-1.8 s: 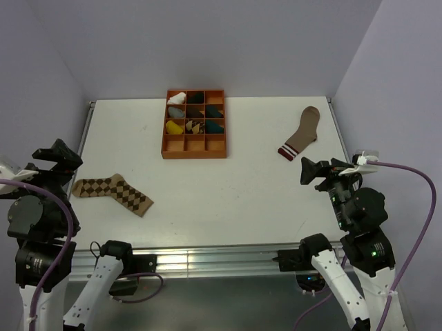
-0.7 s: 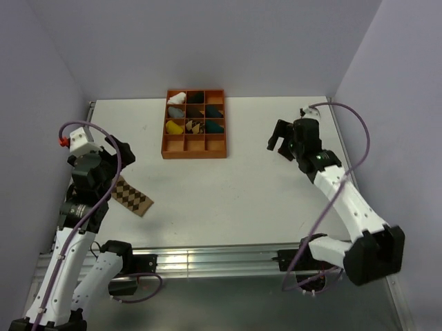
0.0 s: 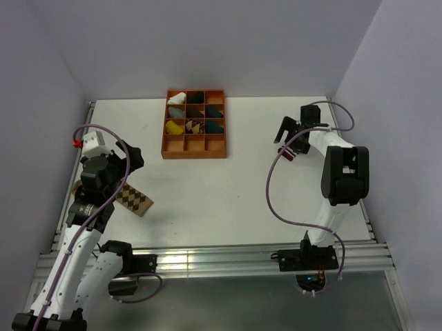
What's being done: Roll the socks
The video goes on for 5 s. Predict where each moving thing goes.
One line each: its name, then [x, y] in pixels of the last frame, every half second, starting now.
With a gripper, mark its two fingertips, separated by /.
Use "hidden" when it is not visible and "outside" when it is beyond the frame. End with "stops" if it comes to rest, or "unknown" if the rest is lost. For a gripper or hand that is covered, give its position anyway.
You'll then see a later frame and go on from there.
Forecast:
brown sock with striped cuff: [301, 134] [300, 135] [270, 162] [262, 168] [254, 175] [253, 175] [252, 174] [249, 173] stops
robot's left gripper: [115, 159]/[138, 148] [115, 159]/[138, 149] [115, 159]/[138, 149] [131, 163]/[153, 155] [157, 169]/[176, 164] [163, 172]/[182, 166] [158, 172]/[178, 166] [154, 170]/[175, 164] [155, 171]/[175, 165] [157, 171]/[177, 165] [170, 173]/[187, 166]
robot's right gripper: [275, 142]/[293, 150] [268, 147]/[284, 155] [238, 180]/[257, 185] [213, 194]/[233, 196] [228, 189]/[239, 186] [230, 199]/[239, 194] [220, 201]/[228, 195] [214, 193]/[222, 187] [215, 194]/[221, 190] [220, 191]/[220, 191] [216, 197]/[216, 197]

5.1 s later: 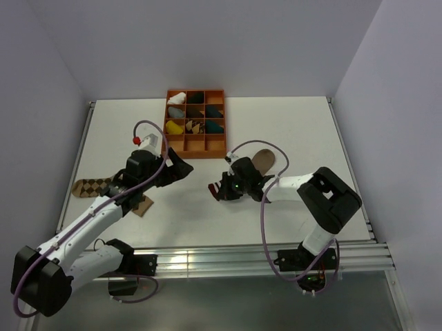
robot's left gripper: [175, 174]/[192, 167] [194, 187]/[208, 180] [203, 192]/[214, 185] [211, 187]/[217, 183] [212, 187]/[212, 187] [207, 187]/[207, 187] [208, 183]/[208, 183] [207, 186]/[207, 186] stops
robot's right gripper: [217, 197]/[217, 197] [221, 195]/[221, 195] [221, 195]/[221, 195] [222, 195]/[222, 195] [222, 195]/[222, 195] [216, 193]/[222, 191] [212, 199]/[219, 195] [211, 195]/[219, 191] [204, 195]/[213, 191] stops

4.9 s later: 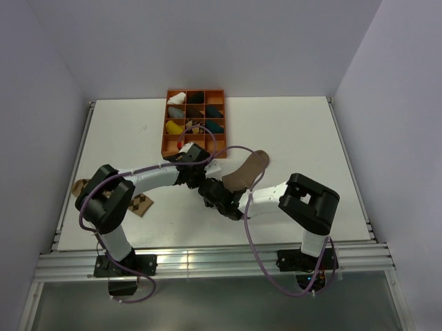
robot's left gripper: [204, 184]/[204, 184] [205, 183]/[207, 182] [203, 179]/[212, 174] [206, 181]/[211, 178] [203, 189]/[206, 187] [207, 188]/[209, 186] [210, 188]/[213, 186] [210, 189]/[213, 187] [210, 188]/[213, 186] [211, 188]/[214, 186] [214, 186]/[217, 184]
robot's right gripper: [206, 193]/[211, 191] [209, 193]/[209, 193] [216, 191]/[216, 191] stops

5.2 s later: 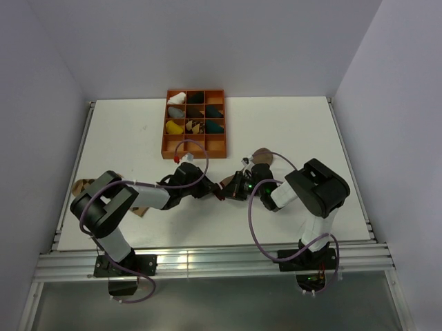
robot's left gripper: [215, 188]/[217, 187] [206, 184]/[219, 176] [204, 189]/[218, 182] [209, 187]/[220, 181] [213, 187]/[216, 185] [209, 187]/[210, 187] [206, 186]/[207, 185] [206, 187]/[207, 186] [205, 188]/[205, 187] [205, 188]/[206, 187] [198, 187]/[207, 182]
robot's right gripper: [219, 193]/[219, 193] [221, 193]/[221, 193] [222, 193]/[222, 193] [221, 193]/[221, 193] [221, 193]/[221, 193] [219, 189]/[223, 190] [223, 191]/[227, 190] [209, 196]/[219, 191] [205, 201]/[214, 194] [208, 197]/[208, 197] [217, 194]/[217, 194]

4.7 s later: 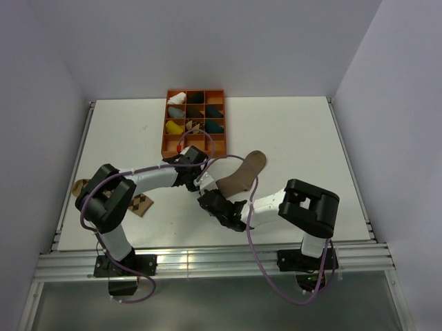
brown sock with striped cuff: [239, 178] [246, 174] stops
robot's left gripper: [204, 188]/[205, 187] [198, 183]/[209, 175] [205, 186]/[214, 179] [208, 190]/[216, 185] [214, 187]/[217, 185] [216, 186]/[220, 183] stops
robot's right gripper: [209, 197]/[209, 197] [218, 194]/[218, 194] [225, 193]/[225, 193] stops

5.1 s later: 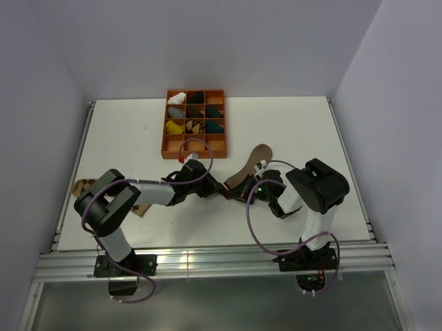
robot's left gripper: [220, 188]/[223, 186] [221, 187]/[224, 185] [224, 187]/[226, 185] [225, 187]/[227, 185] [226, 187]/[228, 185] [227, 187]/[229, 186] [227, 187]/[229, 186] [216, 177]/[226, 170] [216, 182]/[226, 175] [223, 188]/[231, 183] [229, 185]/[234, 182]
robot's right gripper: [226, 193]/[226, 193] [226, 193]/[226, 193] [227, 192]/[228, 193] [233, 183]/[239, 183] [228, 196]/[235, 192] [225, 195]/[233, 191] [230, 193]/[230, 193] [236, 191]/[236, 191] stops

